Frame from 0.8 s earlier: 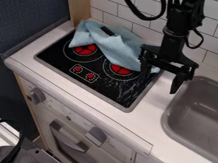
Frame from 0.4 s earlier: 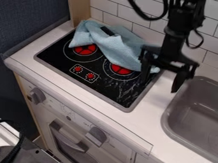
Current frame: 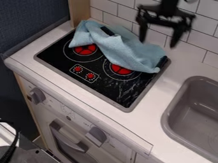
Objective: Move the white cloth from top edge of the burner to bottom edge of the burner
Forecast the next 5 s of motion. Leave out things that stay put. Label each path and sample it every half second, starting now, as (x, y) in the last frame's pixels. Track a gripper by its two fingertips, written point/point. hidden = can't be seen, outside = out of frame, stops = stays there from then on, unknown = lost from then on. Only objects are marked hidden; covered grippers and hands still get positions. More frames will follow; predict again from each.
light blue cloth: (118, 47) (118, 47) (118, 47) (119, 47) (118, 48) (109, 56) (103, 64) (95, 66) stops
black robot gripper: (142, 42)/(172, 47) (112, 34)/(138, 37) (102, 45)/(124, 44) (102, 50)/(115, 47) (105, 50)/(111, 47) (93, 55)/(100, 50) (84, 69)/(90, 64) (73, 77)/(83, 71) (67, 68)/(90, 60) (76, 48)/(106, 42) (111, 39)/(140, 40)

